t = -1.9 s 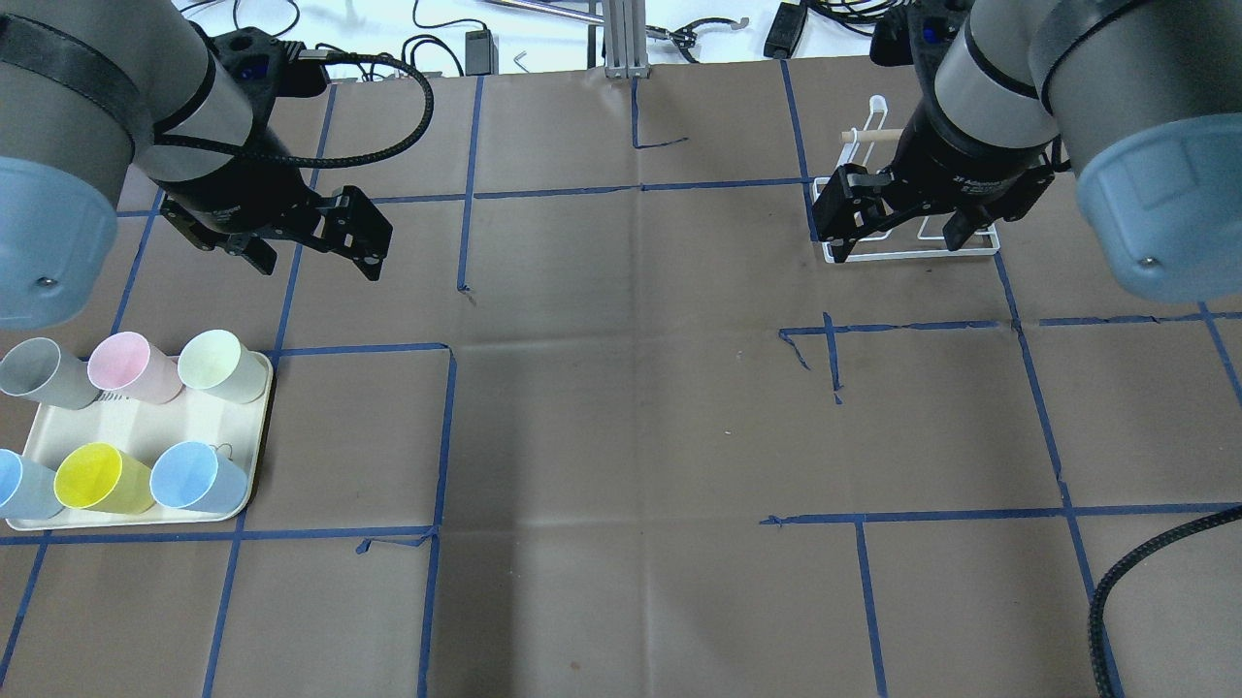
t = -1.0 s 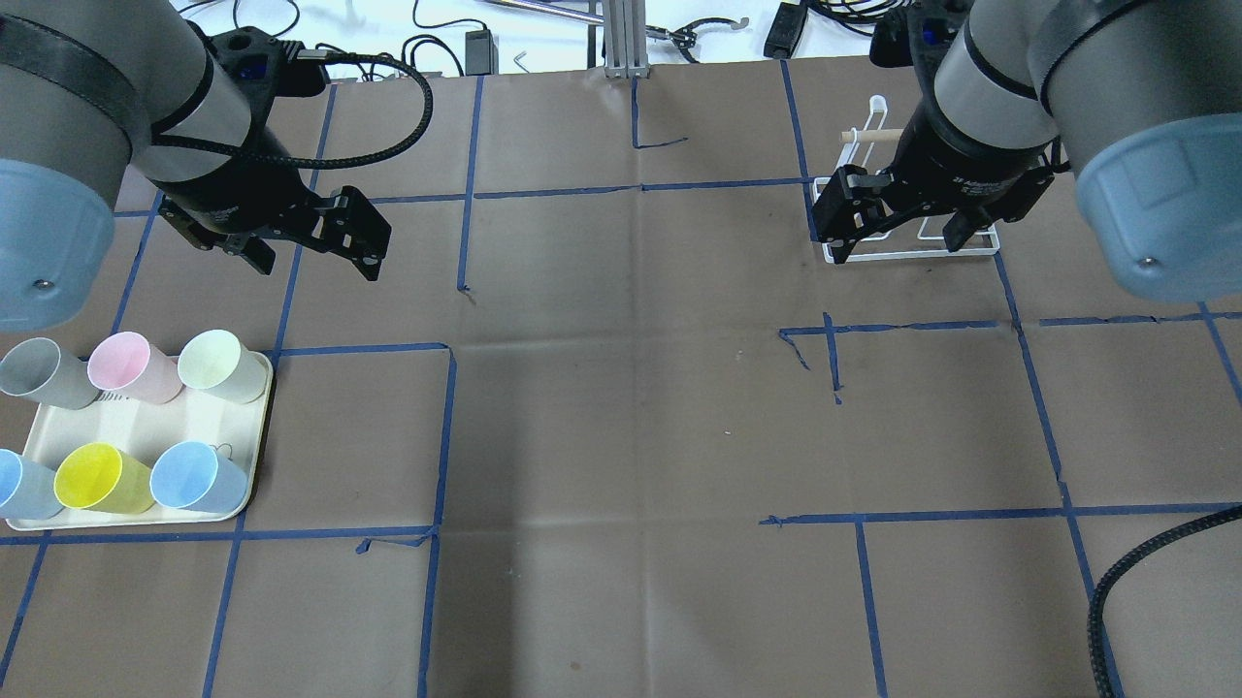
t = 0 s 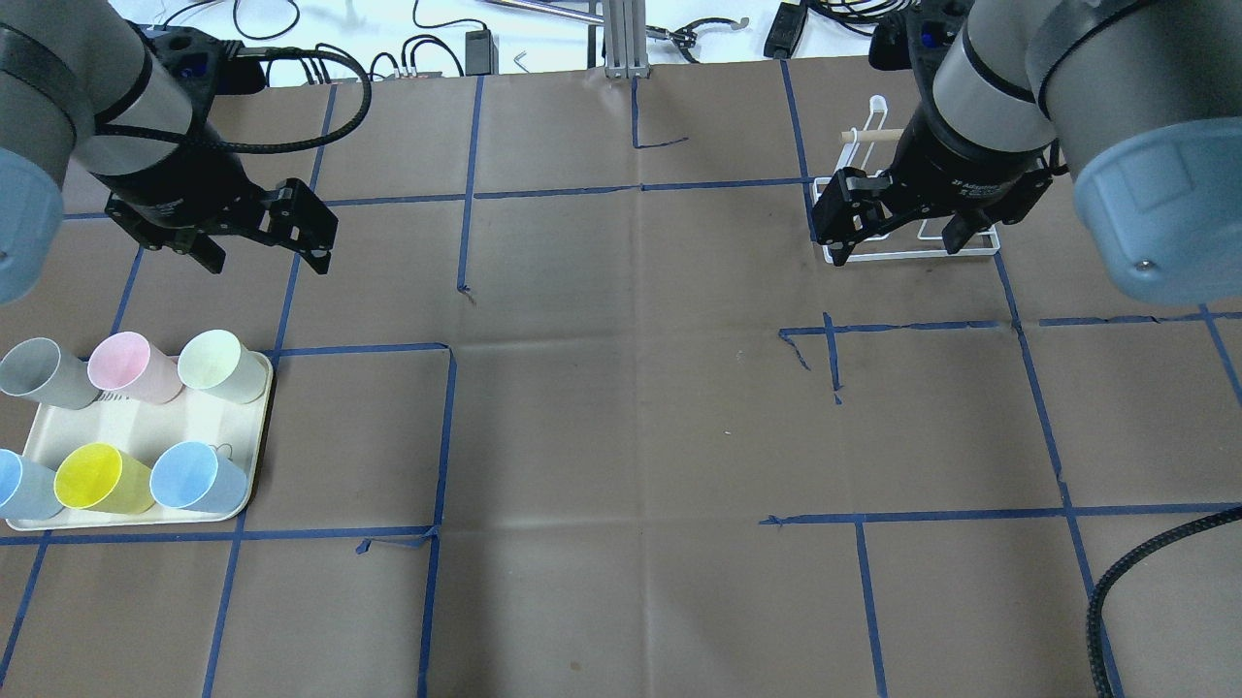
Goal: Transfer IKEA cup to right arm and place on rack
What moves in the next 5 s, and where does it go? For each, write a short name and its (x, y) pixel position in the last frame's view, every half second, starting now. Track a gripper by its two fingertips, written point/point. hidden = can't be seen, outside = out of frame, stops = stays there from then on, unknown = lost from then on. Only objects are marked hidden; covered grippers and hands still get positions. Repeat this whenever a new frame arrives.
pale white cup: (223, 366) (223, 366) (223, 366) (223, 366) (223, 366) (223, 366) (223, 366) (207, 349) (163, 311) (141, 258) (179, 199)
robot's left gripper: (225, 266)/(322, 266) (131, 270)/(224, 271) (122, 286)/(207, 288) (150, 317)/(226, 318) (196, 351)/(266, 352) (208, 363)/(276, 364) (219, 364)/(268, 365) (235, 352)/(237, 352) (185, 304)/(187, 304) (130, 241)/(132, 241) (191, 185)/(193, 185)
robot's right gripper: (839, 256)/(941, 246) (838, 253)/(940, 243) (837, 250)/(939, 241) (836, 253)/(938, 243) (836, 254)/(938, 245) (835, 254)/(937, 245) (835, 256)/(936, 247) (834, 259)/(935, 250) (833, 261)/(935, 252) (833, 259)/(934, 250) (797, 208)/(892, 207)

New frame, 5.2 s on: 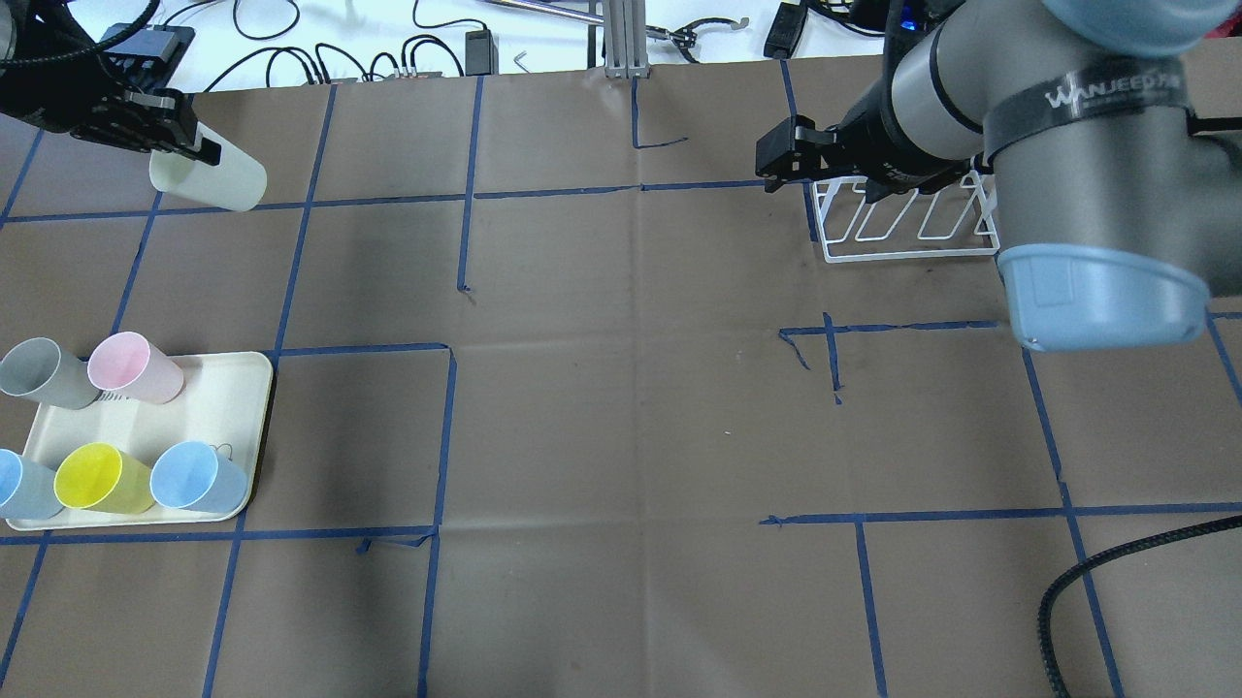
pale white cup: (208, 171) (325, 109) (443, 99) (493, 118) (541, 137) (586, 154) (613, 166) stops
robot's left gripper: (216, 156)/(217, 156) (324, 105)/(325, 105) (447, 110)/(449, 111) (504, 137)/(505, 139) (533, 170)/(534, 172) (583, 186)/(584, 187) (609, 198)/(610, 199) stops
robot's right gripper: (771, 182)/(861, 195) (711, 113)/(778, 173) (718, 51)/(747, 147) (729, 65)/(733, 165) (723, 73)/(724, 166) (705, 97)/(701, 188) (677, 122)/(672, 212) (665, 132)/(662, 220) (648, 131)/(647, 219) (644, 113)/(643, 202) (632, 117)/(633, 205)

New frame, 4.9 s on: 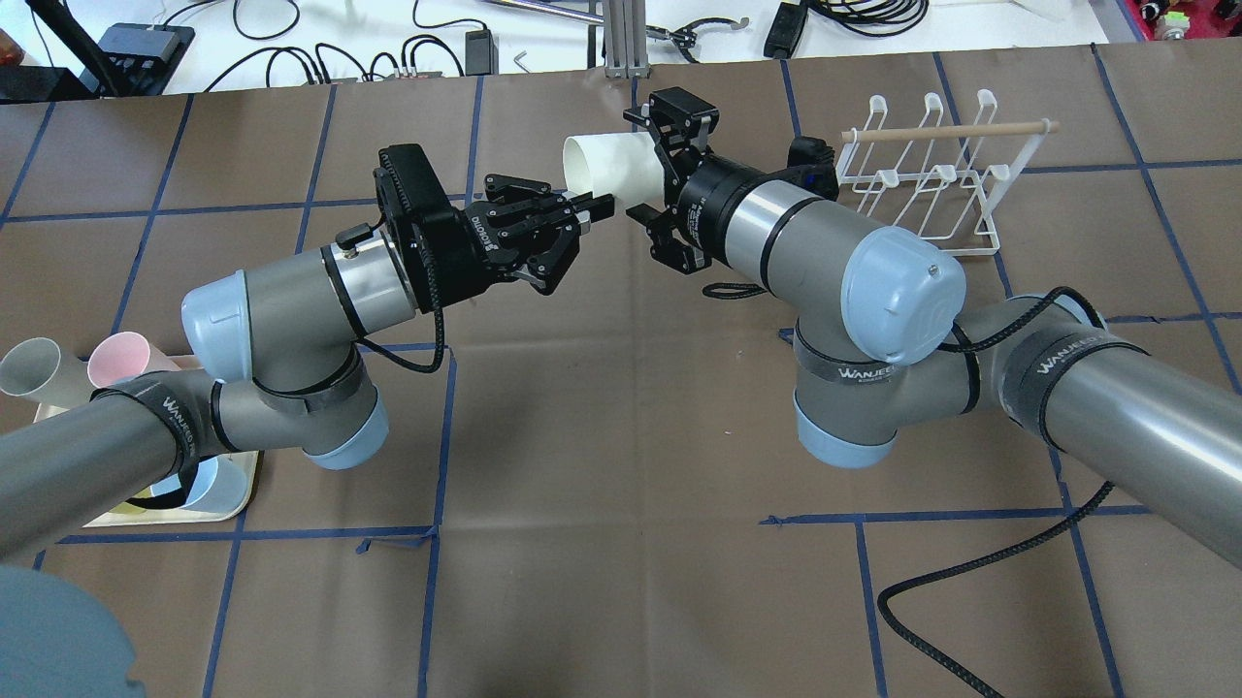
pale white cup: (617, 167) (616, 167) (613, 165) (610, 168) (609, 170) (615, 166) (657, 127) (745, 77) (841, 65) (898, 48) (900, 53)
robot's left gripper: (612, 198)/(613, 200) (612, 198)/(613, 200) (611, 197)/(612, 199) (601, 184)/(616, 204) (582, 171)/(619, 220) (541, 157)/(586, 213) (459, 132)/(508, 178) (392, 91)/(451, 110) (361, 80)/(434, 78) (298, 146)/(386, 140) (268, 231)/(363, 229)
robot's right gripper: (634, 116)/(634, 204) (628, 118)/(630, 204) (624, 124)/(625, 192) (621, 127)/(623, 190) (621, 127)/(623, 191) (622, 125)/(624, 188) (666, 80)/(671, 143) (751, 25)/(773, 79) (843, 13)/(890, 39) outside/(944, 3) (886, 16)/(940, 18)

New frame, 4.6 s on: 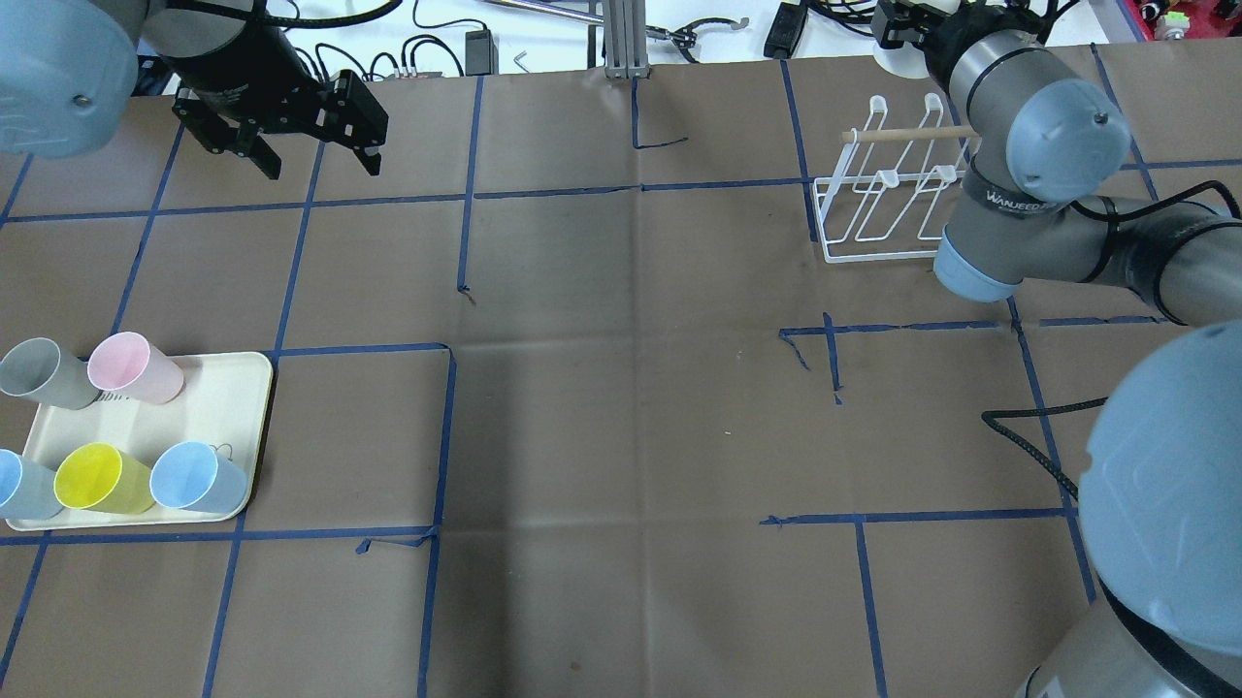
pale white cup: (906, 43) (897, 57) (888, 71) (881, 86) (877, 104) (873, 121) (871, 130) (871, 130) (871, 130) hidden (871, 130)
robot's left gripper: (284, 171)/(374, 166) (265, 243)/(360, 241) (233, 280)/(329, 278) (138, 381)/(231, 382) (85, 442)/(171, 448) (103, 450)/(186, 456) (148, 464)/(225, 470) (173, 465)/(246, 470) (180, 469)/(251, 473) (186, 472)/(250, 474) (215, 475)/(223, 475)
robot's right gripper: outside/(947, 2) (882, 21)/(935, 23) (866, 39)/(918, 40) (859, 62)/(911, 63) (852, 64)/(922, 67) (852, 41)/(925, 42) outside outside outside/(816, 15) outside/(759, 63) (728, 21)/(747, 101)

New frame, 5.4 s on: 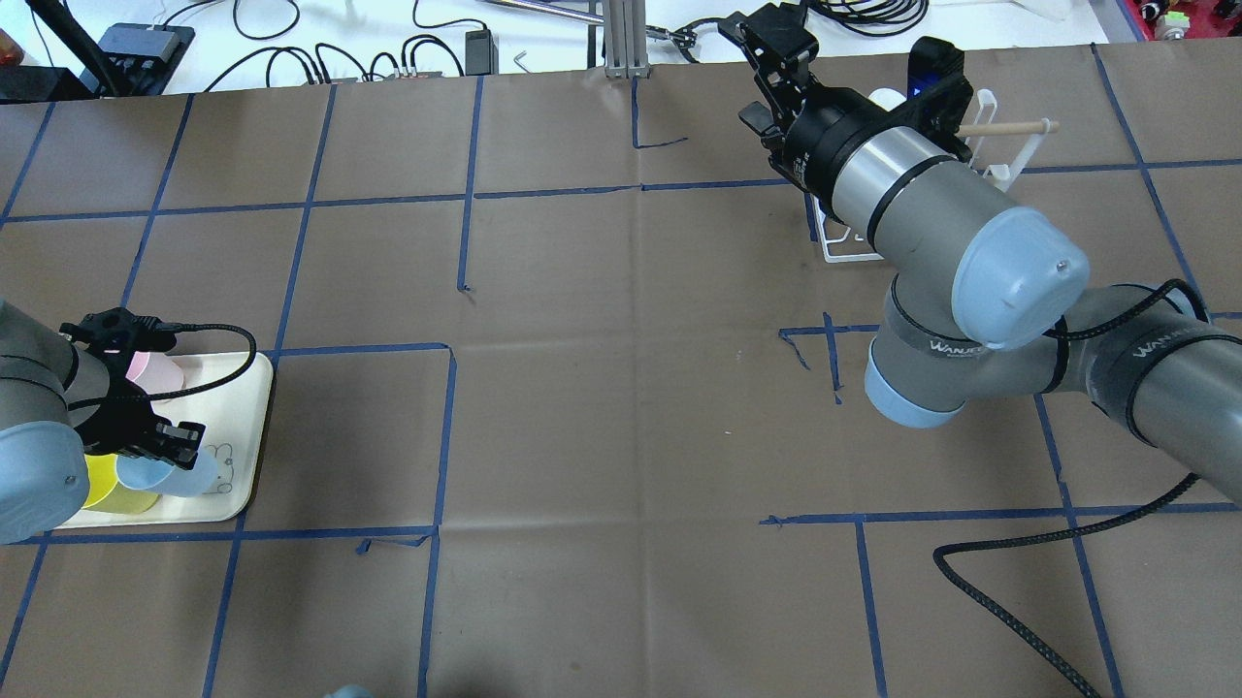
light blue cup: (167, 463) (101, 376) (65, 250) (169, 111) (284, 70) (401, 52) (494, 70) (562, 125) (600, 144) (612, 148) (616, 149)
robot's left gripper: (191, 462)/(192, 462) (126, 378)/(128, 378) (76, 248)/(78, 248) (164, 102)/(166, 102) (279, 14)/(280, 14) (425, 27)/(426, 27) (479, 92)/(480, 93) (550, 149)/(551, 151) (593, 172)/(595, 174) (607, 179)/(608, 181) (609, 180)/(610, 181)
robot's right gripper: (730, 24)/(746, 106) (734, 20)/(743, 106) (734, 22)/(743, 108) (736, 23)/(742, 110) (737, 23)/(742, 111) (738, 30)/(743, 117) (744, 38)/(740, 128) (729, 59)/(724, 149) (709, 83)/(708, 173) (697, 111)/(699, 199) (672, 132)/(677, 219)

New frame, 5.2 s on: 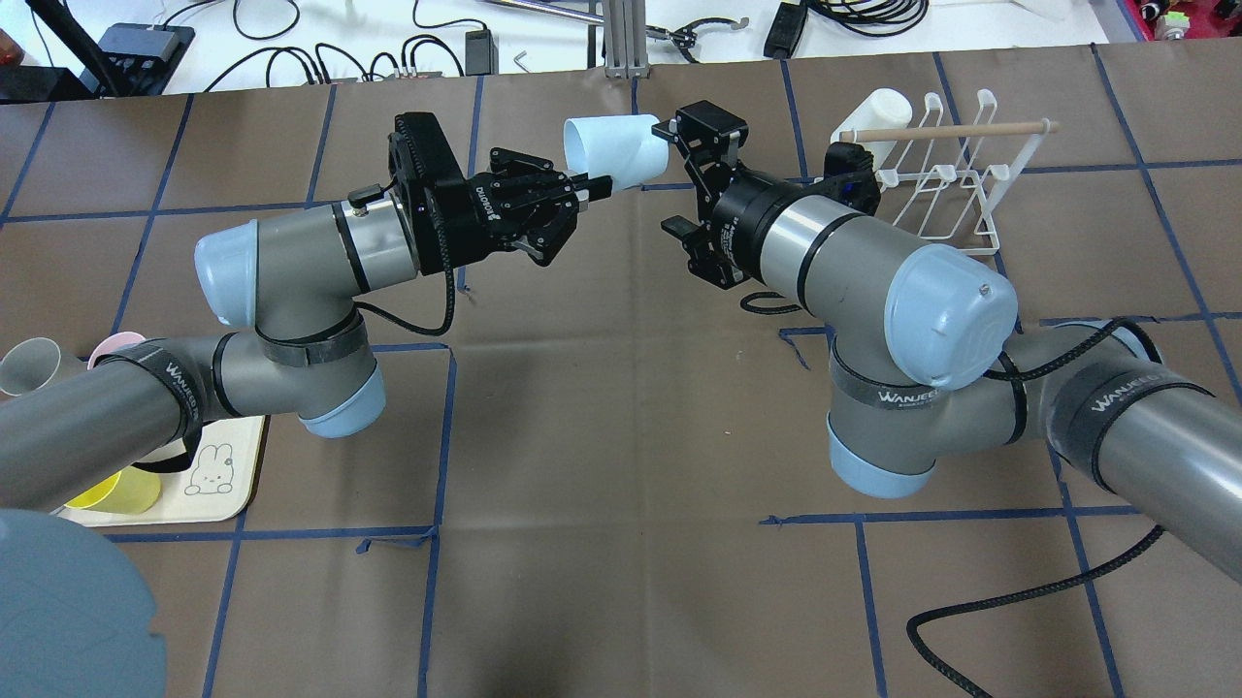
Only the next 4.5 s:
light blue cup: (617, 149) (617, 149) (616, 150) (616, 151) (615, 151) (614, 151) (614, 151) (614, 151) (615, 151) (669, 100)
robot's left gripper: (609, 180)/(610, 182) (609, 180)/(610, 182) (609, 180)/(610, 182) (609, 181)/(610, 182) (609, 180)/(610, 182) (609, 180)/(610, 181) (609, 178)/(610, 180) (598, 163)/(609, 179) (576, 145)/(610, 192) (520, 126)/(565, 181)
robot's right gripper: (662, 130)/(669, 217) (652, 113)/(660, 200) (638, 109)/(647, 195) (633, 103)/(643, 188) (631, 101)/(640, 185) (628, 105)/(637, 181) (623, 114)/(631, 173) (623, 113)/(631, 173) (624, 111)/(631, 171) (682, 57)/(684, 120)

